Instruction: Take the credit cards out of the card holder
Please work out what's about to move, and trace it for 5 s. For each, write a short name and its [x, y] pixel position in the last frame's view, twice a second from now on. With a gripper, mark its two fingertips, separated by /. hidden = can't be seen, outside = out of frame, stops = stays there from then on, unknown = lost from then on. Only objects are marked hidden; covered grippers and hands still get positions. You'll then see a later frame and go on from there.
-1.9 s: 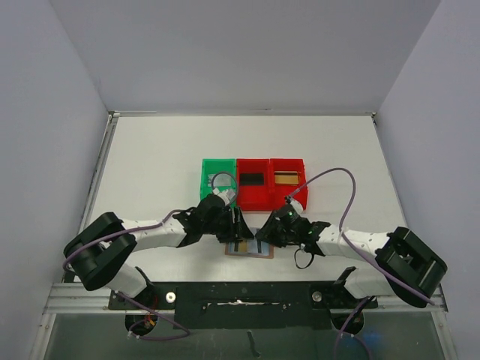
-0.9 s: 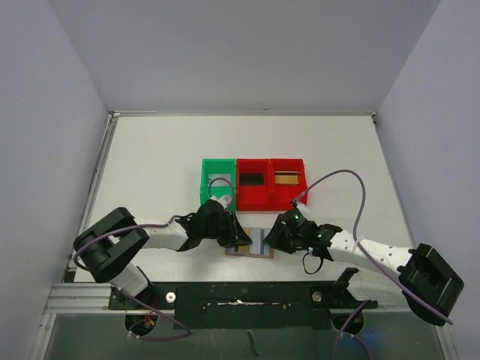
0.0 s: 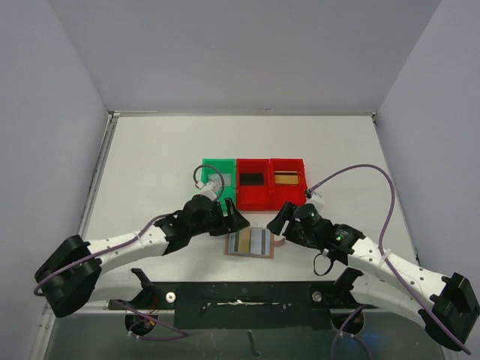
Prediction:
brown card holder: [250, 242] [250, 242] [250, 242] [250, 242] [250, 242] [248, 242] [246, 242] [243, 241] [241, 241] [240, 241] [235, 241]
silver card with black stripe: [258, 242] [258, 242] [258, 242] [258, 242] [258, 242] [256, 242] [255, 242] [253, 241] [251, 241] [249, 241] [244, 241]
gold card with black stripe: [242, 241] [242, 241] [242, 241] [242, 241] [242, 241] [240, 241] [238, 241] [236, 241] [234, 240] [232, 240] [228, 241]
robot's left gripper: [234, 226]/[249, 223] [209, 210]/[225, 205] [229, 227]/[241, 226] [242, 233]/[253, 232] [243, 229]/[254, 229] [246, 233]/[255, 231] [248, 242]/[255, 241] [248, 243]/[253, 241] [244, 239]/[251, 237] [240, 241]/[248, 239] [238, 244]/[246, 241]
robot's right gripper: [268, 226]/[283, 233] [266, 214]/[283, 218] [261, 230]/[272, 234] [260, 235]/[268, 238] [259, 234]/[266, 236] [263, 241]/[268, 243] [264, 242]/[266, 243] [261, 242]/[262, 242] [262, 236]/[265, 237] [257, 238]/[259, 239] [250, 237]/[251, 238]

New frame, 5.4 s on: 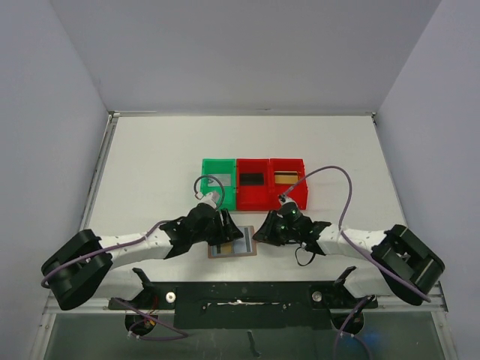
brown card holder: [232, 241] [229, 243] [225, 244] [222, 246] [227, 247] [237, 248] stops
silver card with black stripe: [241, 241] [239, 241] [235, 243] [232, 245] [236, 245] [244, 246] [245, 247] [244, 247] [241, 246] stops
gold card with black stripe: [224, 242] [222, 243] [217, 245] [215, 247] [220, 247] [229, 247] stops
robot's left gripper: [233, 237]/[242, 235] [225, 237]/[235, 235] [228, 243]/[237, 240] [228, 244]/[228, 244] [232, 243]/[232, 243] [243, 244]/[243, 244] [243, 245]/[243, 244] [242, 245]/[242, 245] [239, 244]/[239, 244] stops
robot's right gripper: [254, 237]/[256, 238] [249, 237]/[251, 237] [241, 239]/[242, 239] [239, 241]/[240, 241] [245, 244]/[245, 244] [252, 242]/[255, 243] [248, 243]/[250, 244] [248, 244]/[250, 244] [248, 244]/[250, 244] [247, 240]/[251, 241] [243, 240]/[246, 242]

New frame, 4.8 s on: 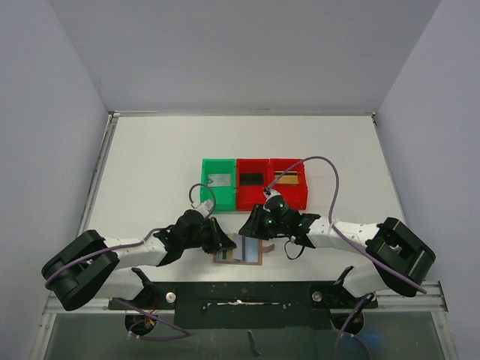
silver card with black stripe: [239, 247] [239, 247] [230, 240] [218, 232] [214, 228] [219, 223] [223, 219] [223, 218] [223, 218] [226, 196] [218, 182]
robot's left gripper: [236, 245]/[236, 245] [238, 247]/[238, 247] [228, 235]/[228, 235] [215, 227]/[215, 227] [213, 228]/[213, 228] [220, 224]/[220, 224] [220, 220]/[220, 220] [221, 218]/[221, 218] [220, 219]/[221, 219] [177, 208]/[193, 201] [153, 207]/[173, 201]
robot's right gripper: [240, 233]/[243, 234] [243, 240]/[246, 242] [251, 237]/[259, 240] [230, 233]/[236, 235] [240, 239]/[248, 241] [241, 218]/[254, 220] [238, 213]/[246, 214] [228, 217]/[230, 216] [227, 217]/[227, 217] [230, 194]/[230, 194] [222, 180]/[222, 180]

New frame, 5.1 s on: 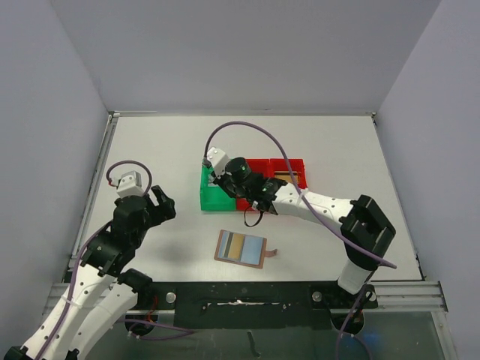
robot's left gripper: [152, 207]/[172, 201] [150, 206]/[171, 200] [149, 205]/[170, 200] [147, 204]/[168, 199] [144, 204]/[165, 198] [145, 204]/[167, 199] [146, 204]/[167, 199] [147, 204]/[168, 199] [159, 206]/[180, 202] [193, 221]/[208, 217] [202, 227]/[215, 225]
robot's right gripper: [222, 179]/[222, 179] [215, 177]/[215, 177] [218, 174]/[218, 174] [220, 175]/[220, 175] [221, 178]/[221, 175] [222, 180]/[223, 176] [221, 177]/[225, 170] [212, 161]/[224, 149] [240, 171]/[264, 168] [240, 221]/[258, 224] [238, 229]/[253, 236]

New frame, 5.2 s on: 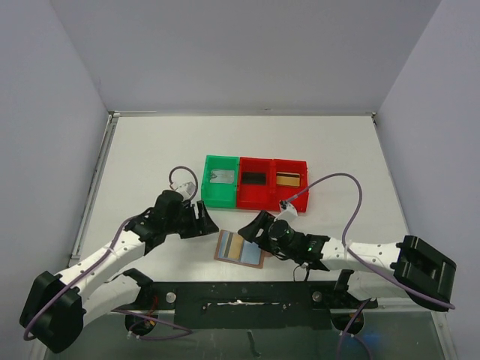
robot's left gripper: [206, 231]/[218, 229] [219, 241]/[227, 241] [223, 241]/[228, 241] [224, 246]/[227, 245] [223, 245]/[225, 245] [221, 244]/[222, 244] [219, 243]/[220, 243] [218, 243]/[220, 243] [218, 243]/[220, 243] [220, 238]/[225, 238] [221, 245]/[225, 245]
robot's right gripper: [239, 232]/[252, 238] [239, 238]/[246, 242] [239, 240]/[240, 241] [236, 240]/[238, 241] [235, 240]/[237, 241] [233, 241]/[235, 241] [235, 245]/[236, 246] [237, 246]/[237, 246] [242, 245]/[243, 245] [231, 247]/[235, 249] [232, 248]/[233, 249]

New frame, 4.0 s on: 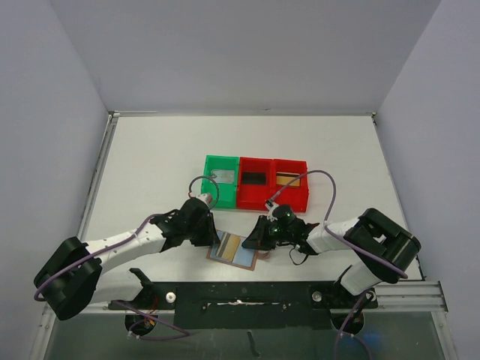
brown card holder: [233, 250] [235, 249] [236, 248] [238, 246] [243, 243] stops
gold card with black stripe: [229, 247] [231, 246] [234, 245] [237, 244] [243, 241] [245, 241] [246, 241] stops
robot's left gripper: [218, 242]/[220, 242] [221, 238]/[225, 238] [221, 246]/[225, 246] [221, 247]/[225, 247] [227, 242]/[232, 242] [234, 235]/[238, 236] [233, 242]/[237, 242] [231, 242]/[234, 242] [231, 243]/[234, 243] [230, 242]/[233, 242] [237, 231]/[244, 231]
robot's right gripper: [242, 245]/[243, 246] [231, 248]/[235, 249] [232, 248]/[233, 249] [243, 244]/[243, 244] [247, 242]/[247, 242] [250, 241]/[250, 241] [251, 242]/[253, 242] [252, 238]/[258, 241] [248, 239]/[249, 240] [255, 241]/[255, 241] [255, 242]/[255, 242]

